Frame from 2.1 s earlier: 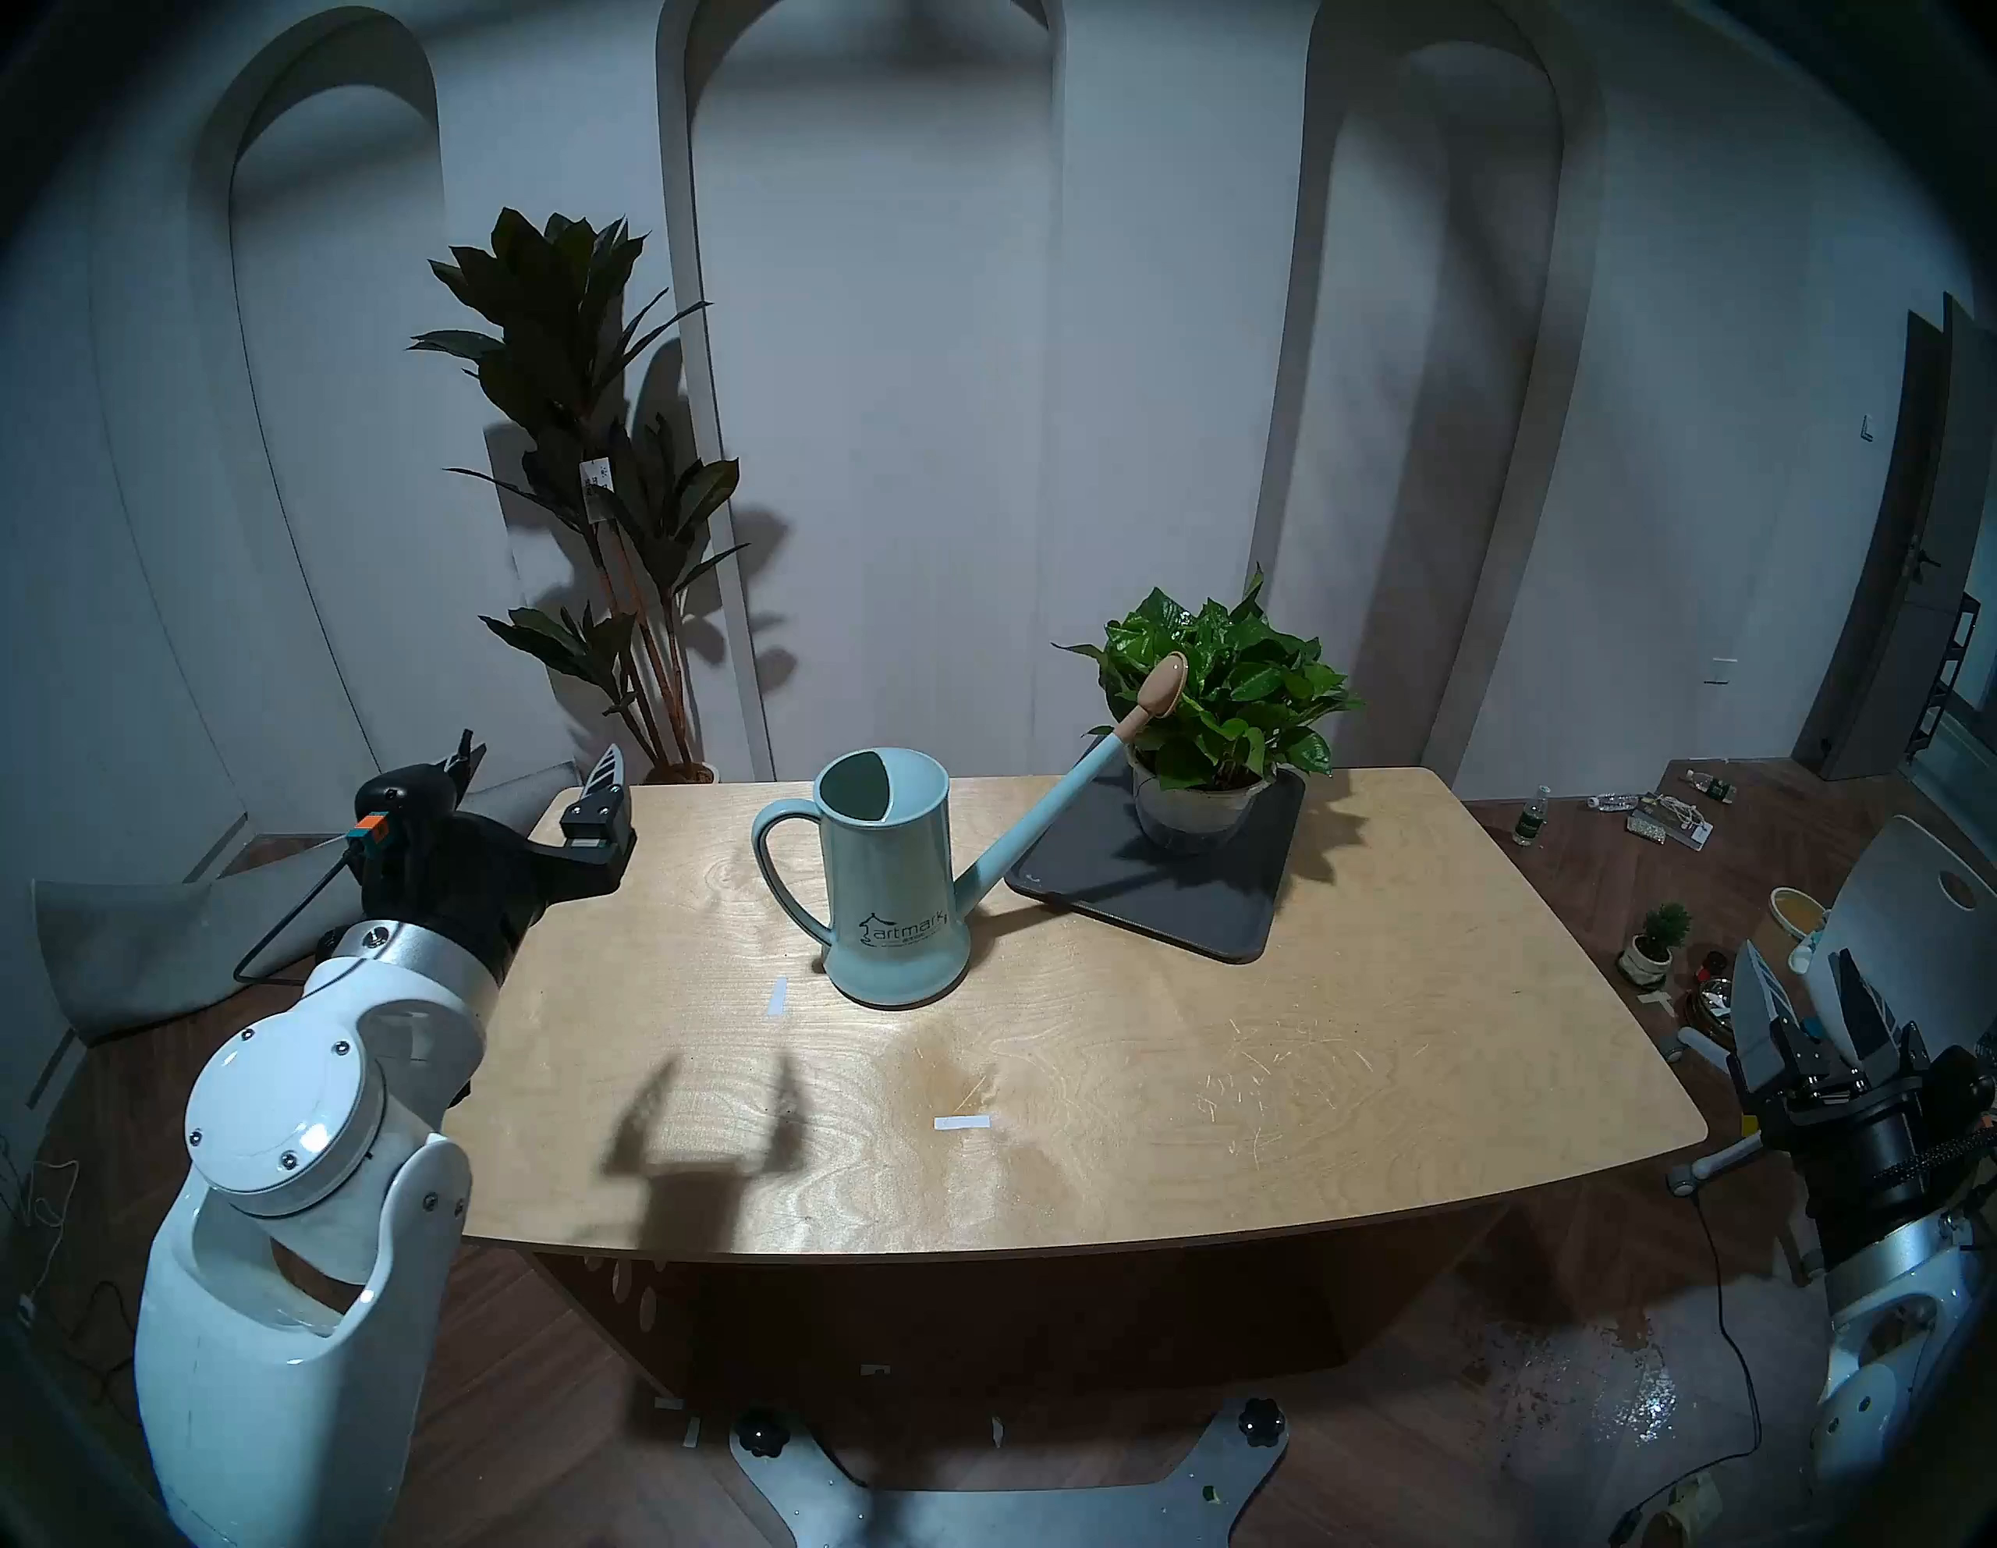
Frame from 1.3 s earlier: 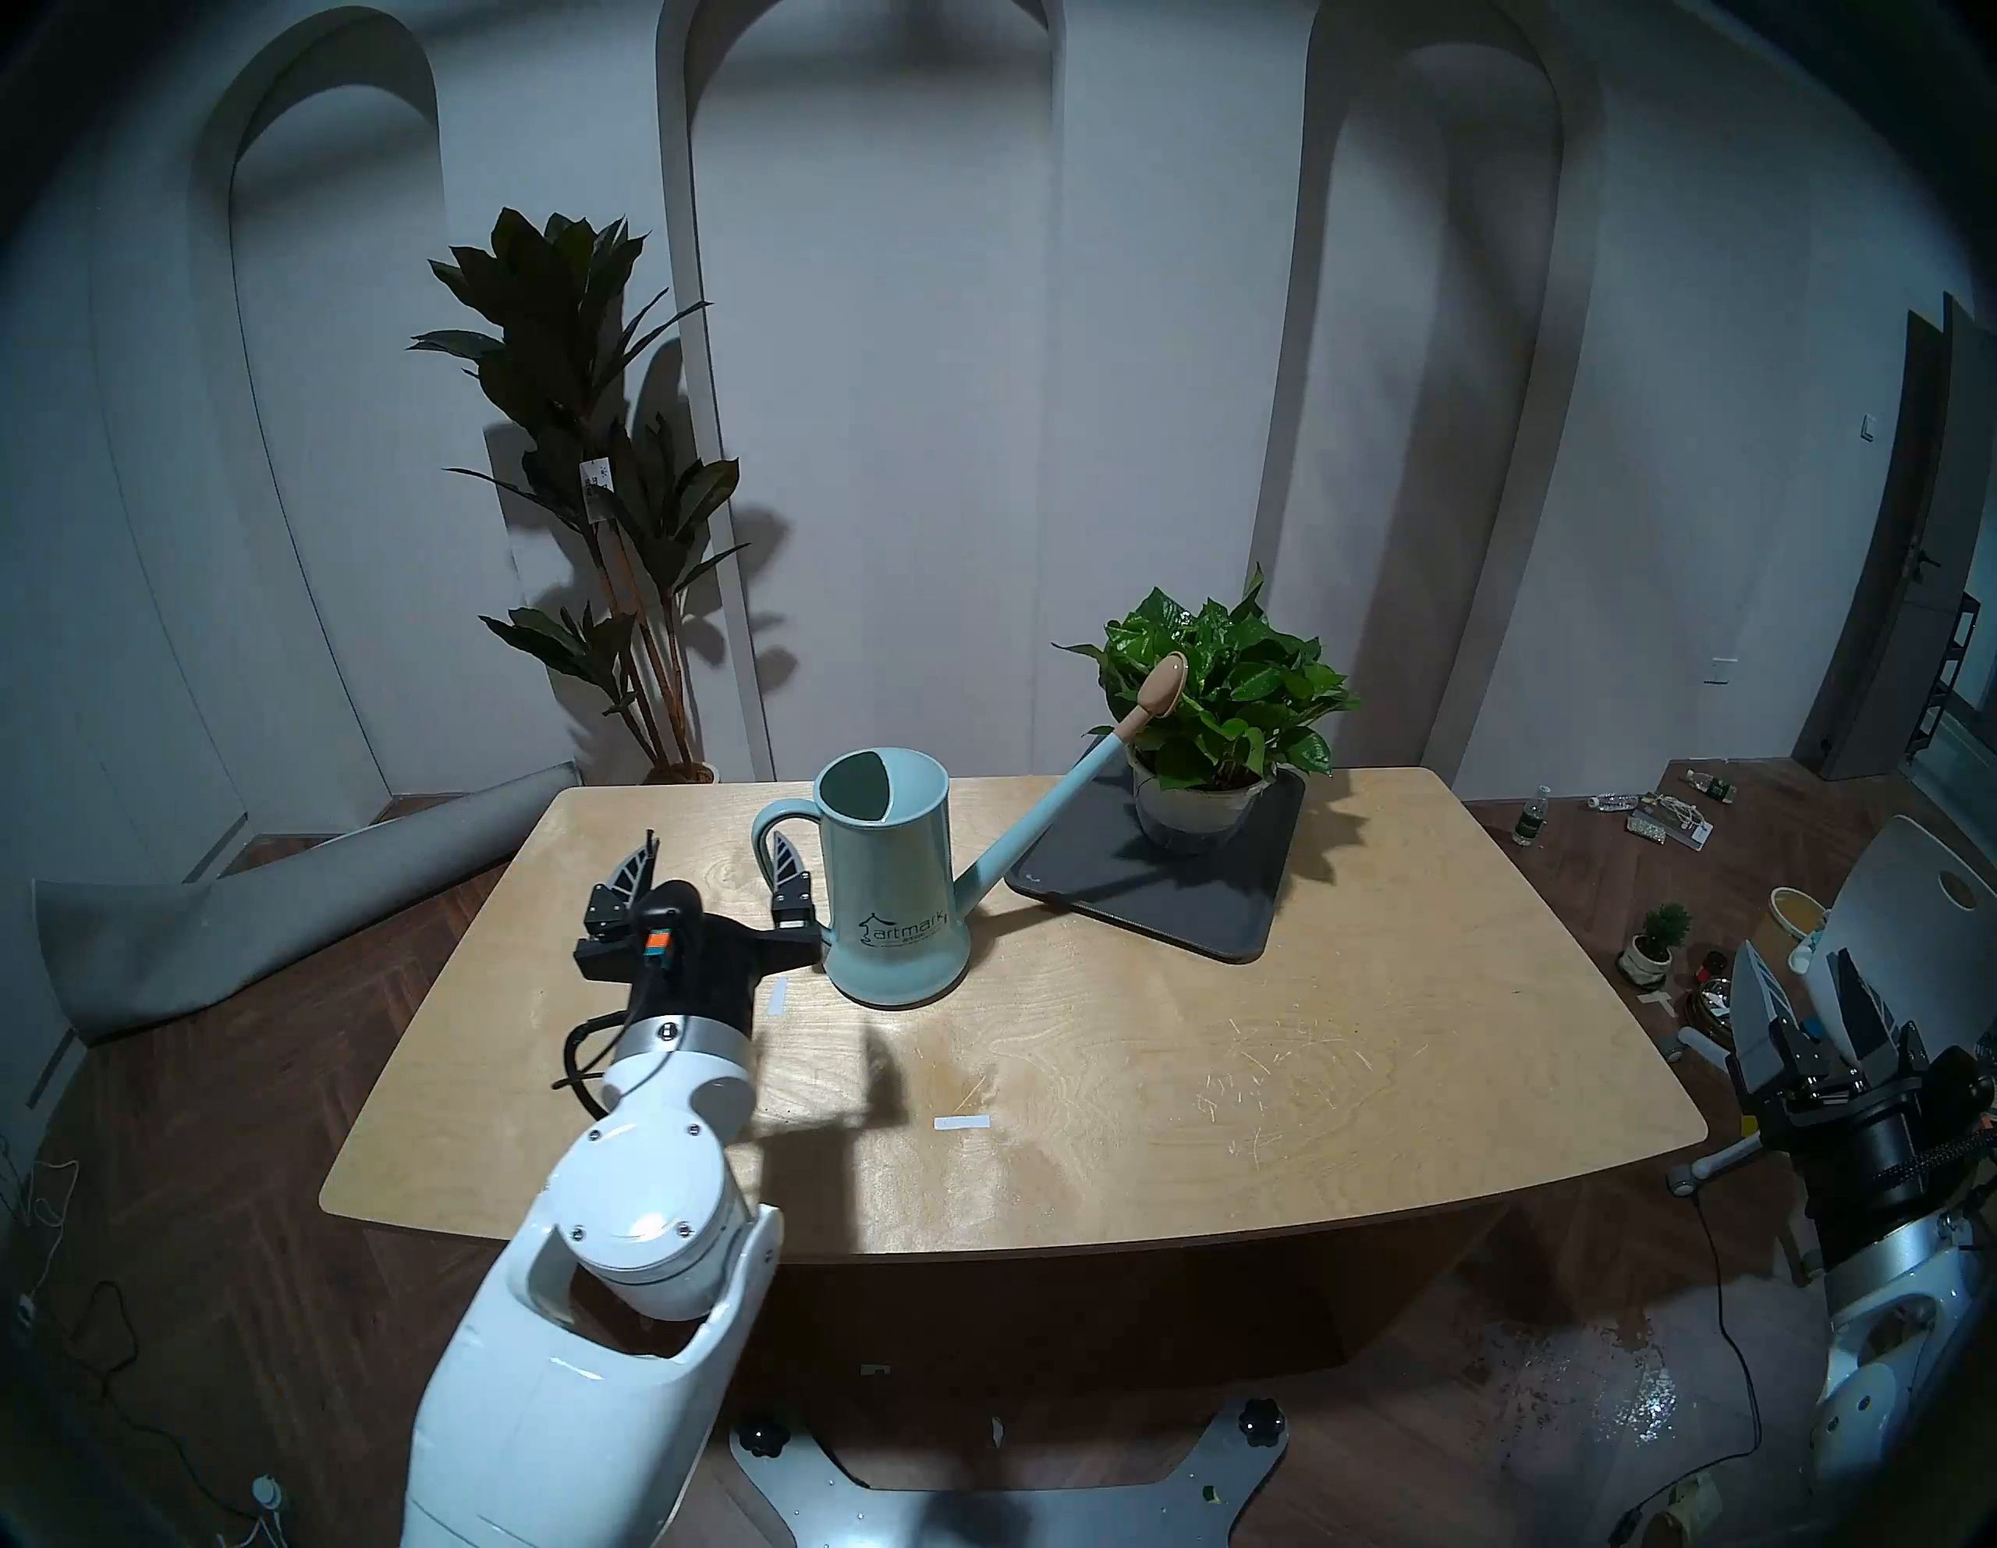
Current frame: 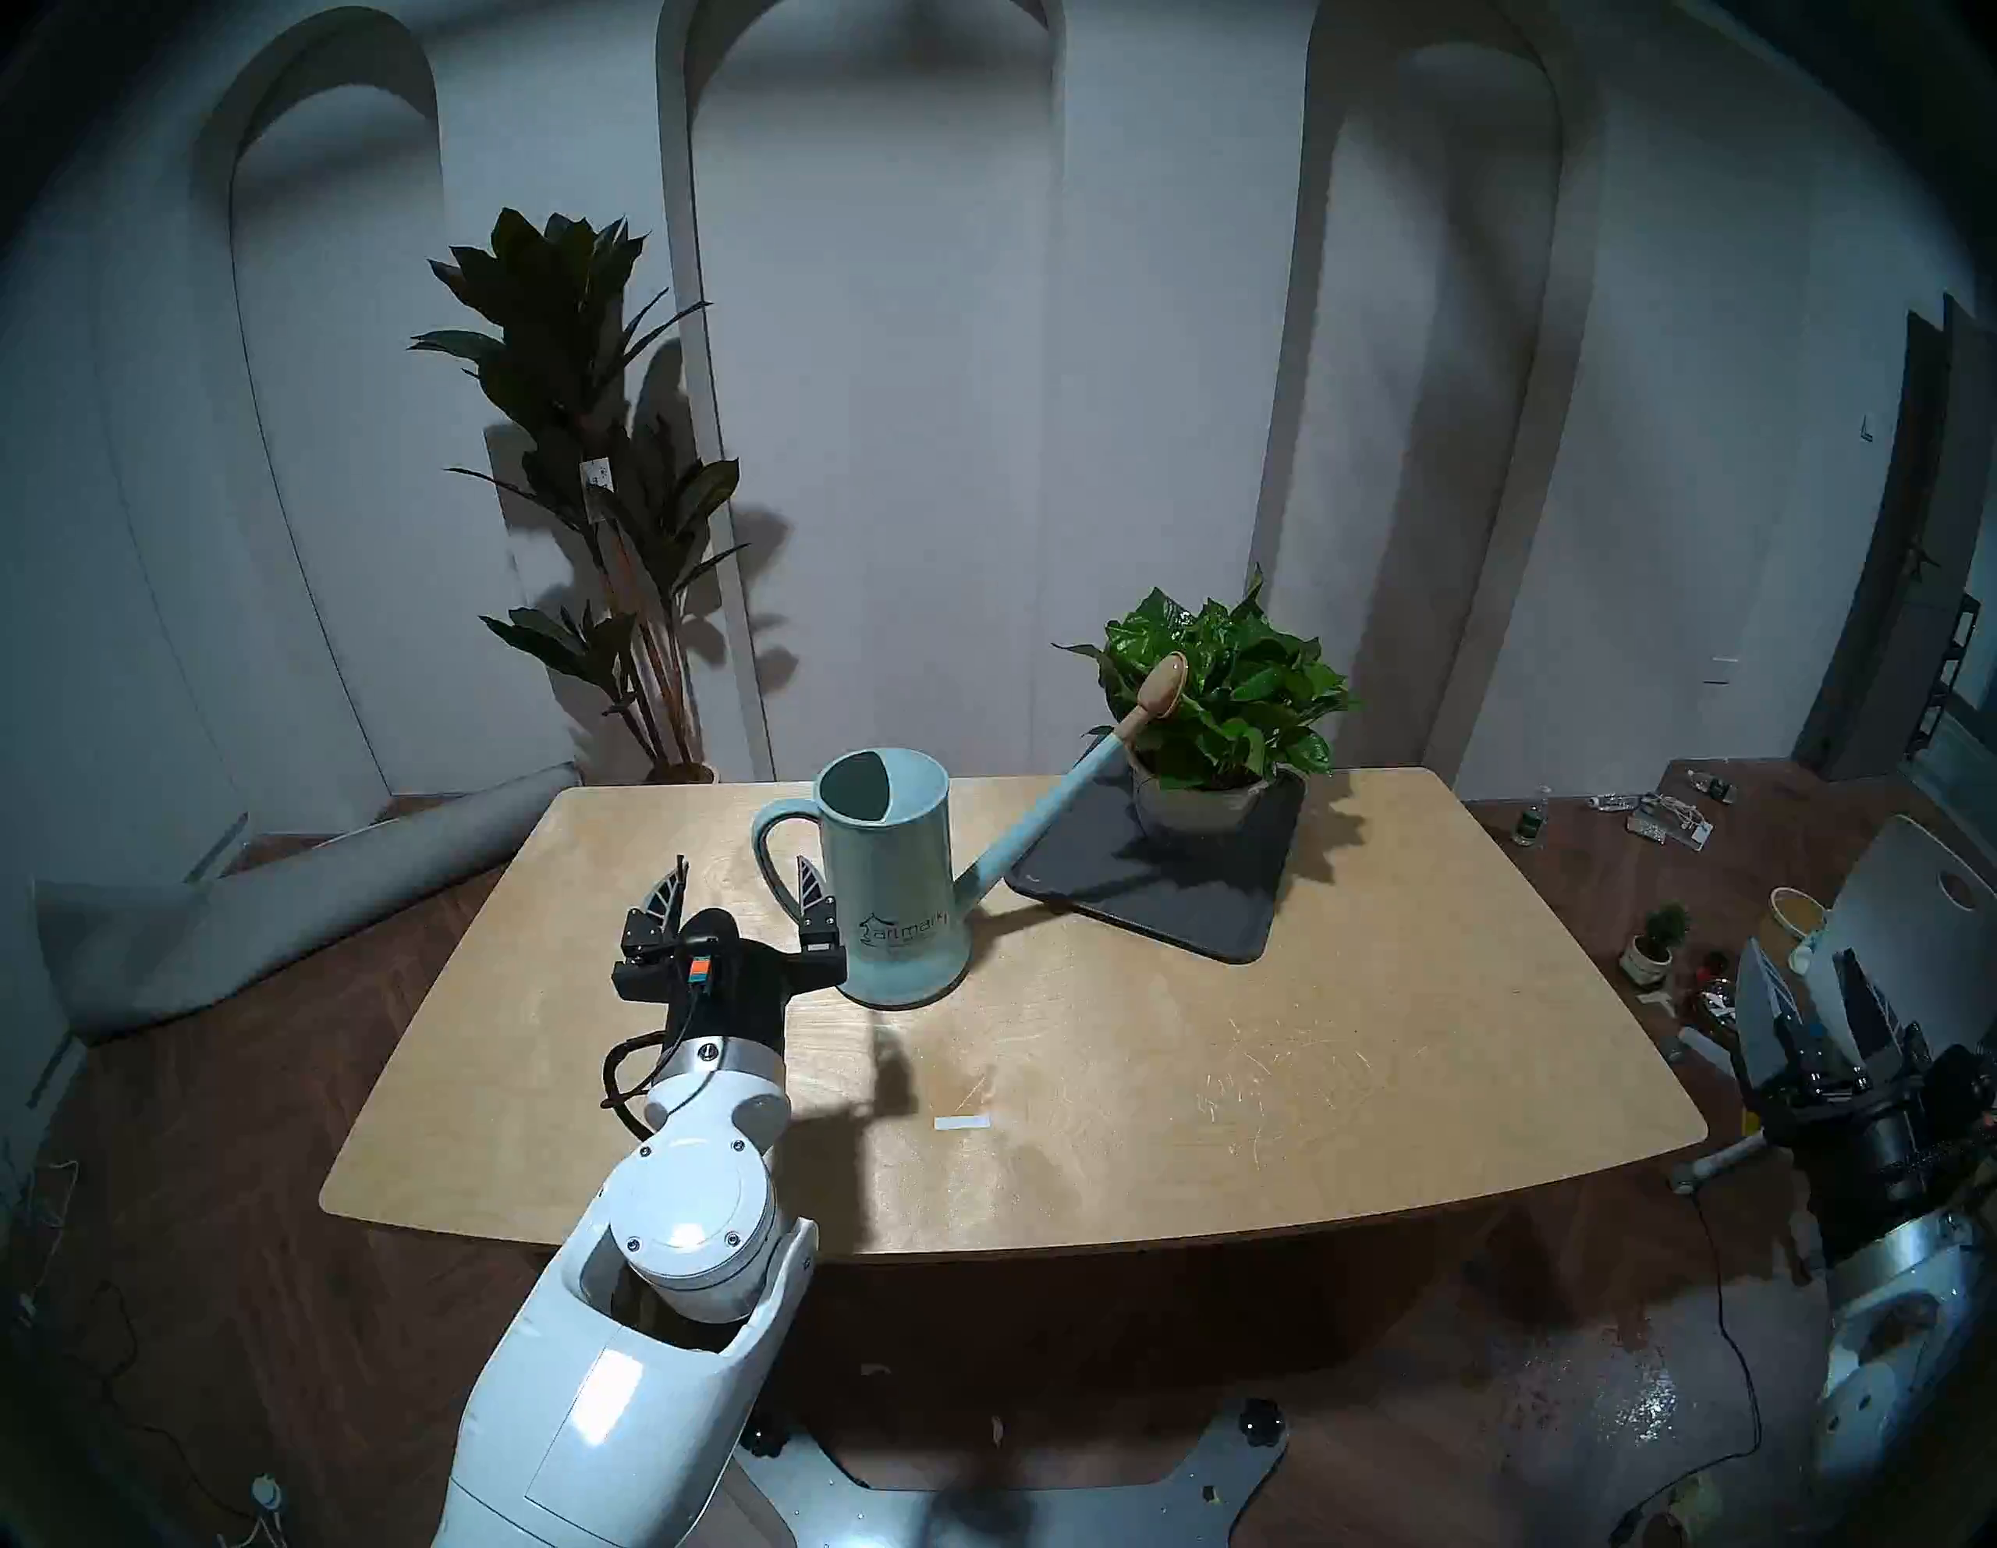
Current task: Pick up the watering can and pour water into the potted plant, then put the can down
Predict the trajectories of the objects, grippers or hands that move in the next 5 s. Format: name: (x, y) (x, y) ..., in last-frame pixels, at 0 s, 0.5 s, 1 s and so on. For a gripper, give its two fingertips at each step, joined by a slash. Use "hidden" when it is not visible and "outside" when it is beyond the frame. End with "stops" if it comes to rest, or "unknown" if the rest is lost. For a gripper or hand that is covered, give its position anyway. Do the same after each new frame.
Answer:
light blue watering can: (902, 874) (902, 874) (902, 874) (902, 874) (902, 874) (905, 873) (917, 867) (913, 865) (892, 868) (876, 877) (874, 843)
robot's left gripper: (683, 869)/(790, 862) (705, 880)/(806, 881) (691, 835)/(789, 838) (685, 812)/(781, 813) (685, 809)/(779, 815) (716, 811)/(806, 823) (737, 814)/(823, 827) (730, 799)/(812, 809) (760, 778)/(776, 779) (737, 799)/(751, 799) (733, 758)/(749, 755)

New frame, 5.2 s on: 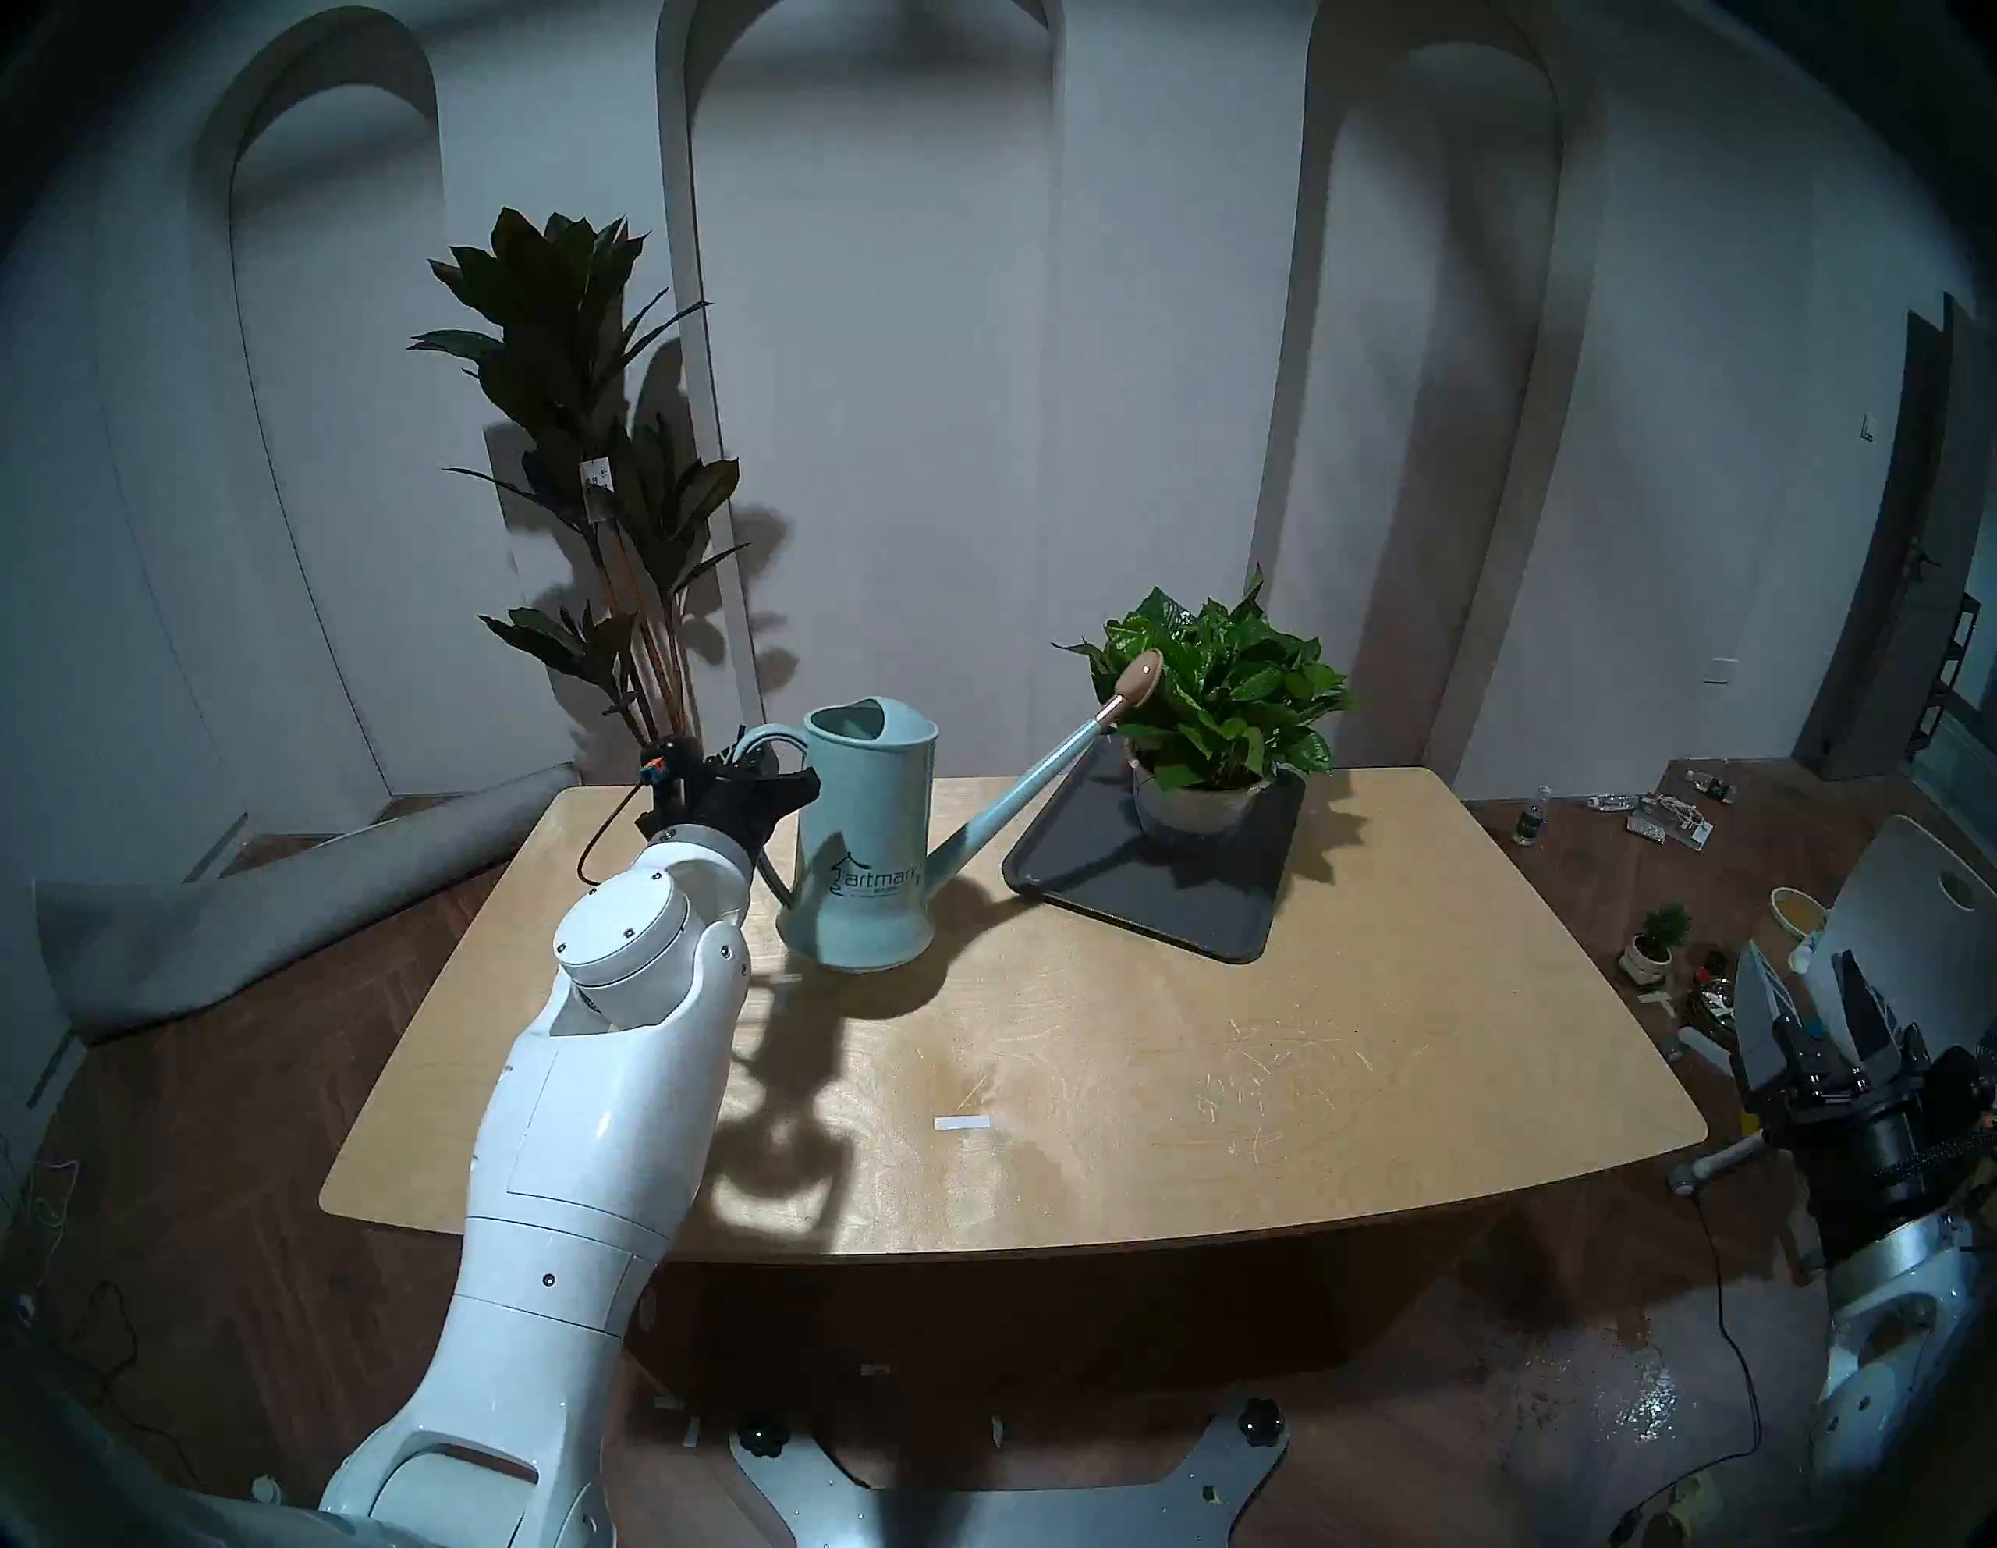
light blue watering can: (874, 830) (857, 768) (834, 679) (827, 602) (852, 562) (869, 538) (875, 542) (872, 577) (896, 594) stops
robot's left gripper: (738, 739)/(754, 734) (719, 696)/(734, 689) (683, 607)/(698, 598) (653, 518)/(669, 508) (671, 465)/(688, 456) (681, 418)/(699, 409) (700, 402)/(720, 398) (717, 422)/(734, 422) (776, 427)/(791, 430) (796, 419)/(810, 422) (800, 416)/(814, 420)

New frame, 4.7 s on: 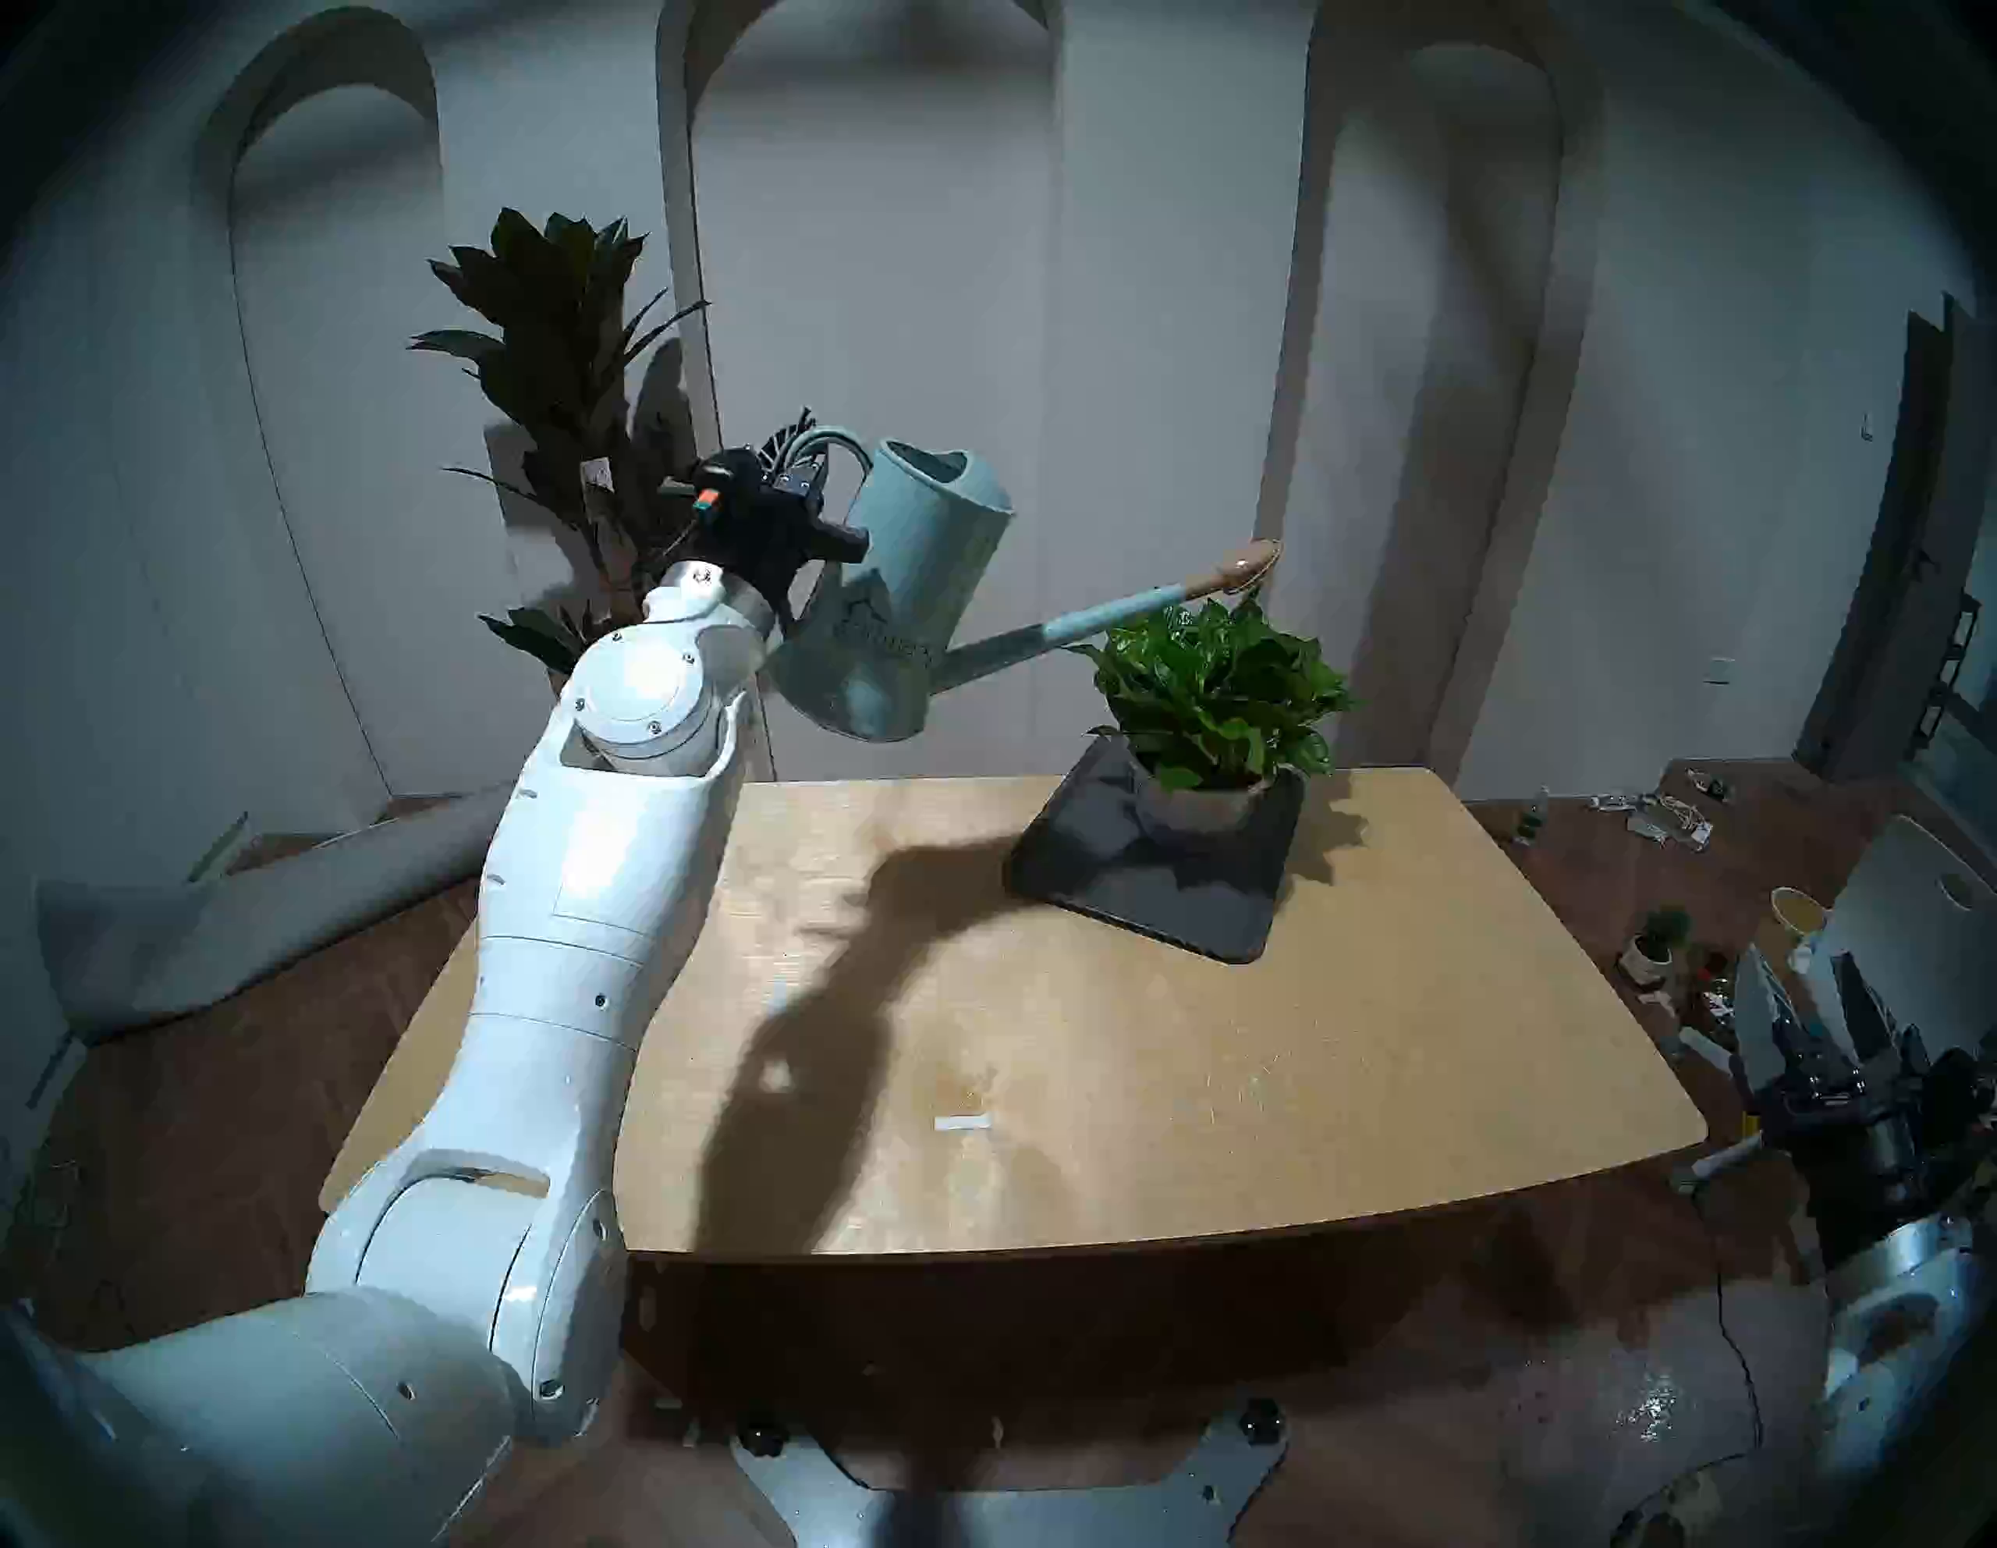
light blue watering can: (902, 593) (902, 587) (916, 571) (935, 556) (937, 565) (894, 541) (907, 510) (937, 479) (968, 449) (963, 424) (950, 393)
robot's left gripper: (796, 416)/(810, 419) (805, 413)/(819, 418) (817, 380)/(831, 385) (853, 356)/(866, 362) (873, 377)/(885, 384) (832, 359)/(843, 367) (818, 317)/(828, 325) (886, 284)/(896, 293) (931, 241)/(941, 251) (940, 218)/(949, 228) (903, 181)/(913, 191)

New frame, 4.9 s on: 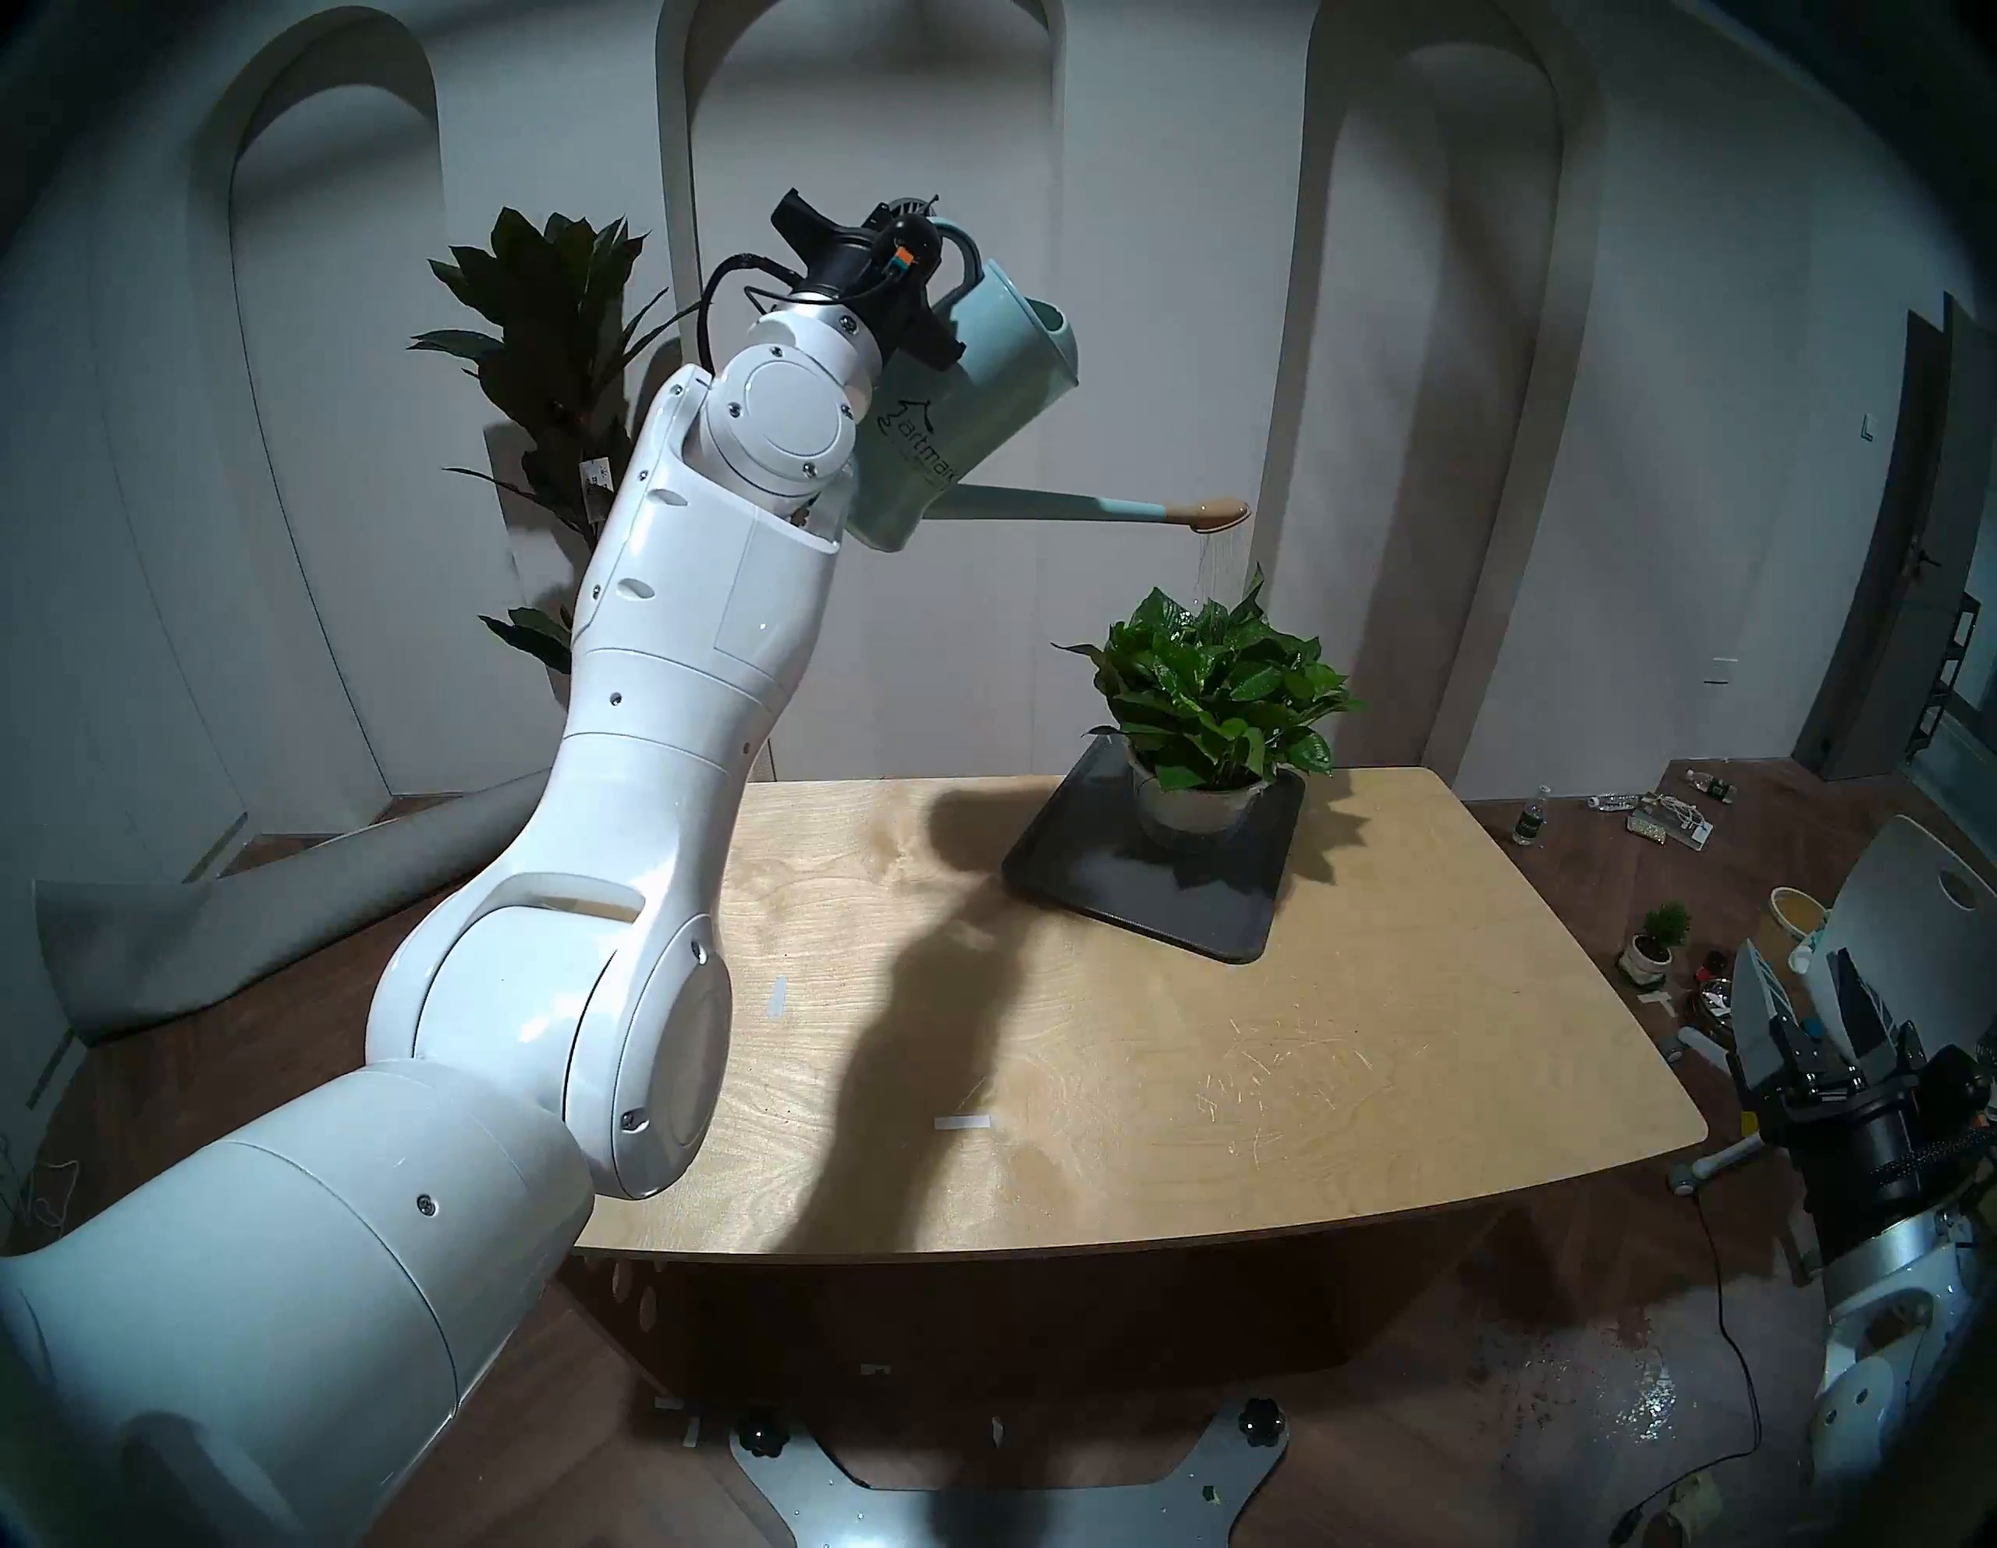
light blue watering can: (952, 406) (942, 340) (927, 334) (911, 426) (864, 524) (775, 632) (765, 706) (810, 802) (835, 898) (831, 909) (885, 951)
robot's left gripper: (912, 192)/(921, 202) (870, 116)/(881, 124) (789, 146)/(802, 149) (771, 288)/(783, 287) (684, 416)/(695, 413) (584, 549)/(595, 545) (560, 620)/(571, 615) (632, 697)/(643, 693) (676, 830)/(686, 827) (662, 846)/(672, 843) (722, 899)/(732, 898)

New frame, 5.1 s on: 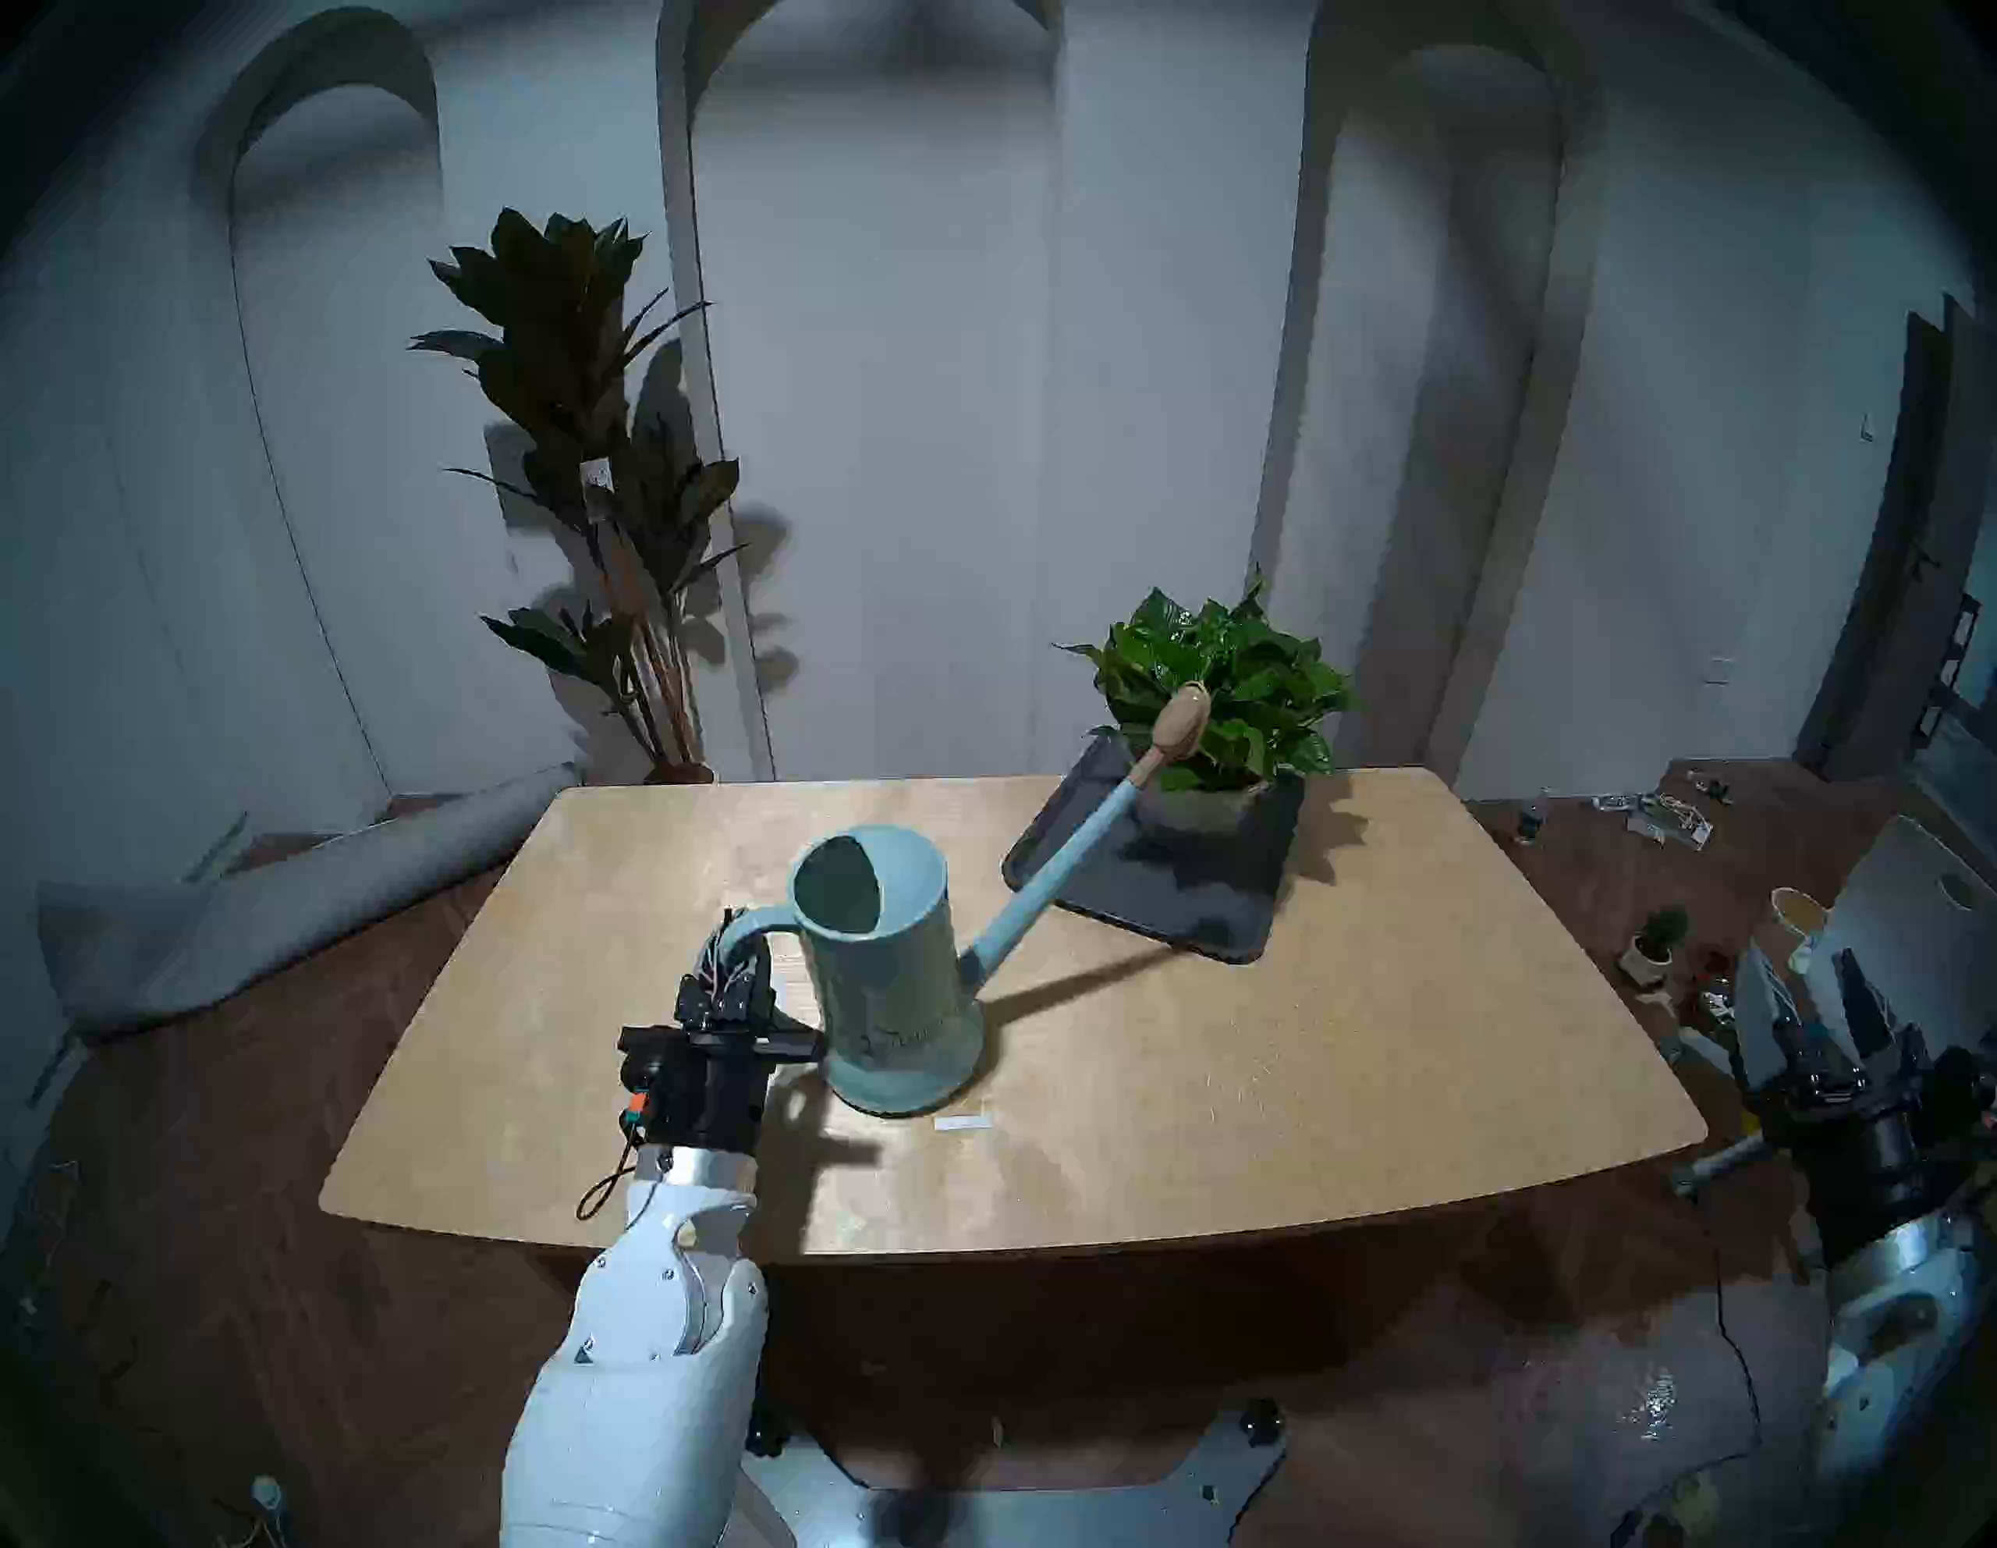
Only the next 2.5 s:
light blue watering can: (899, 961) (905, 986) (933, 989) stops
robot's left gripper: (733, 913)/(743, 913) (741, 941)/(761, 943) (723, 923)/(828, 954) (734, 990)/(835, 1050) (562, 952)/(667, 981) (396, 903)/(502, 903)

